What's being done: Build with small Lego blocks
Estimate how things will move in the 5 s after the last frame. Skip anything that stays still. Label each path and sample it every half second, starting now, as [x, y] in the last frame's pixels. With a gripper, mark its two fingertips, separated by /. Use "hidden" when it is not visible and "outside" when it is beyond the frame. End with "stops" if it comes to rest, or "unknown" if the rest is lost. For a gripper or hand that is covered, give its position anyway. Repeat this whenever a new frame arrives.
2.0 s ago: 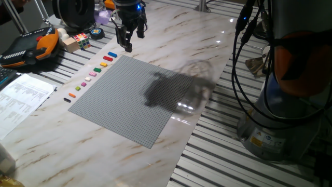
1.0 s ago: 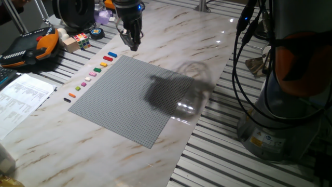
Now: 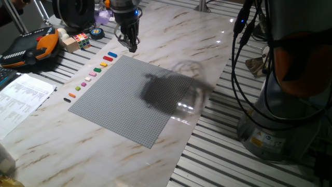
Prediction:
gripper: [133, 49]/[133, 49] [131, 53]/[131, 53] [133, 55]/[133, 55] [131, 59]/[131, 59] [130, 62]/[130, 62] [129, 60]/[129, 60] [129, 60]/[129, 60] [129, 60]/[129, 60] [128, 59]/[128, 59] [126, 57]/[126, 57] [123, 58]/[123, 58]

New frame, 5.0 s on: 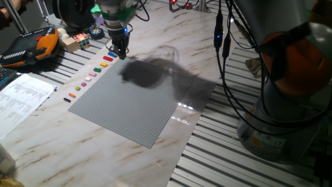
gripper: [123, 58]/[123, 58] [122, 59]/[122, 59] [121, 59]/[121, 59] [121, 59]/[121, 59] [120, 58]/[120, 58] [119, 57]/[120, 55] [114, 57]/[119, 51] stops

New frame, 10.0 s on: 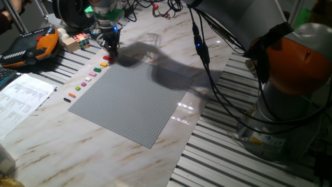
blue Lego brick: [114, 55] [116, 56] [118, 58] [119, 61] stops
gripper: [113, 54]/[115, 52] [115, 53]/[117, 52] [118, 60]/[120, 58] [119, 62]/[120, 60] stops

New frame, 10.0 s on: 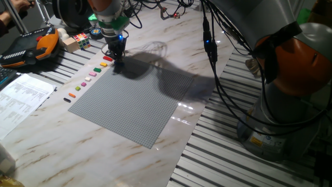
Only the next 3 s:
gripper: [120, 62]/[120, 62] [120, 61]/[120, 61] [120, 58]/[120, 58] [118, 51]/[118, 51] [117, 48]/[117, 48] stops

